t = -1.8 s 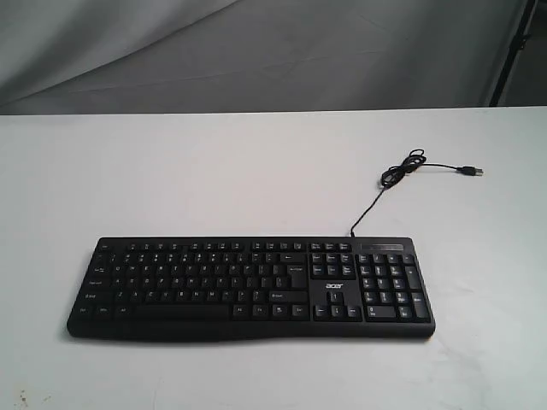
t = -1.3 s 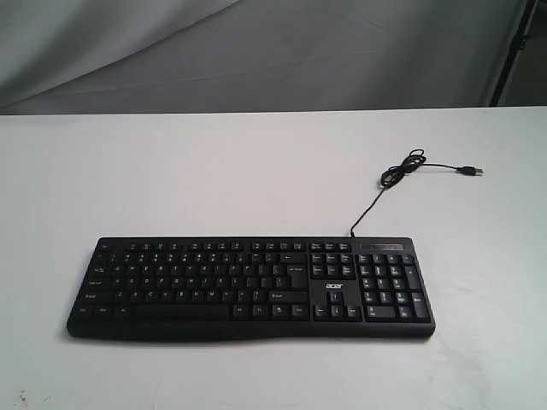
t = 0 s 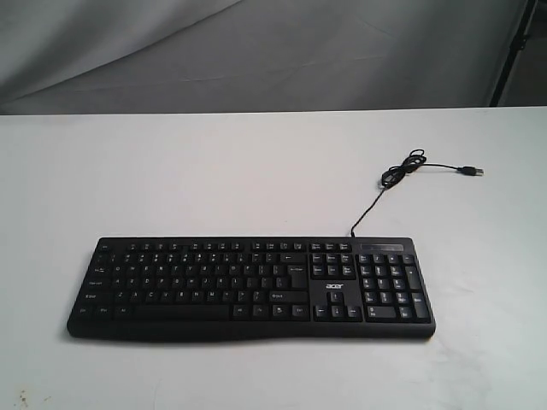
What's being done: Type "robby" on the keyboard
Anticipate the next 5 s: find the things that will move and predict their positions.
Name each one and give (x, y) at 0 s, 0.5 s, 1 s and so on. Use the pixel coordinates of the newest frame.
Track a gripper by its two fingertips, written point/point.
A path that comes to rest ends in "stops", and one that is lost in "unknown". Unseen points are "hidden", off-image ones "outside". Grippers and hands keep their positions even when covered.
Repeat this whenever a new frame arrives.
robot's right gripper: outside outside (391, 81)/(391, 81) (236, 142)/(236, 142) (162, 176)/(162, 176) (141, 219)/(141, 219) (145, 249)/(145, 249) (146, 246)/(146, 246) (147, 249)/(147, 249) (150, 253)/(150, 253) (153, 259)/(153, 259)

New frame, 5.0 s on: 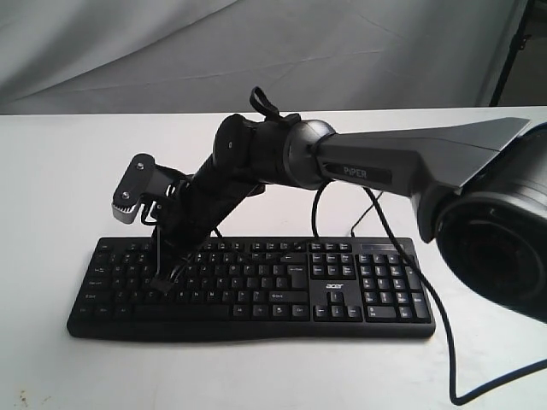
robot's right gripper: (153, 259)/(153, 259) (149, 264)/(149, 264) (152, 265)/(152, 265) (153, 264)/(153, 264) (155, 264)/(155, 264) (151, 254)/(151, 254) (191, 248)/(191, 248) (218, 254)/(218, 254) (224, 255)/(224, 255) stops

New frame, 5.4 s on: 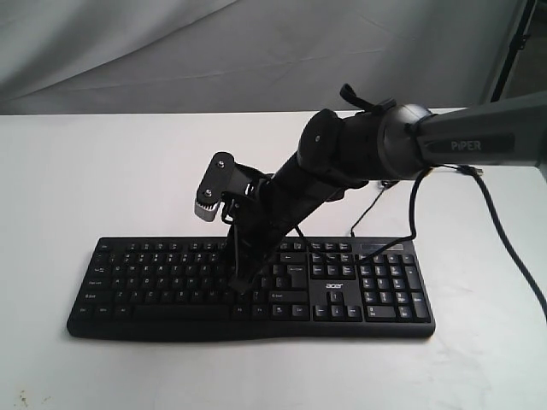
robot's right gripper: (225, 258)/(225, 258) (225, 258)/(225, 258) (222, 260)/(222, 260) (224, 262)/(224, 262) (225, 262)/(225, 262) (226, 264)/(226, 264) (226, 268)/(226, 268) (219, 255)/(219, 255) (175, 280)/(175, 280) (175, 284)/(175, 284) (168, 286)/(168, 286)

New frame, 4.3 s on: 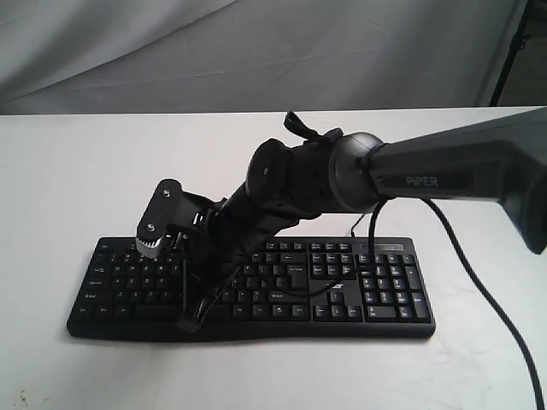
robot's right gripper: (177, 286)/(177, 286) (168, 288)/(168, 288) (171, 293)/(171, 293) (171, 292)/(171, 292) (171, 294)/(171, 294) (167, 283)/(167, 283) (171, 294)/(171, 294) (169, 288)/(169, 288) (176, 271)/(176, 271) (180, 257)/(180, 257) (178, 261)/(178, 261)

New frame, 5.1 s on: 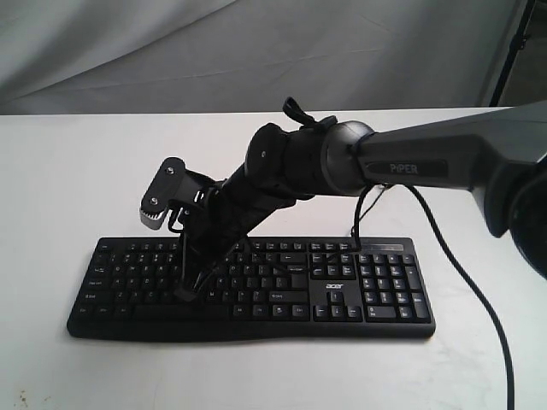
robot's right gripper: (178, 261)/(178, 261) (185, 259)/(185, 259) (186, 263)/(186, 263) (180, 269)/(180, 269) (180, 266)/(180, 266) (182, 266)/(182, 266) (183, 264)/(183, 264) (182, 265)/(182, 265) (175, 237)/(175, 237) (258, 84)/(258, 84) outside

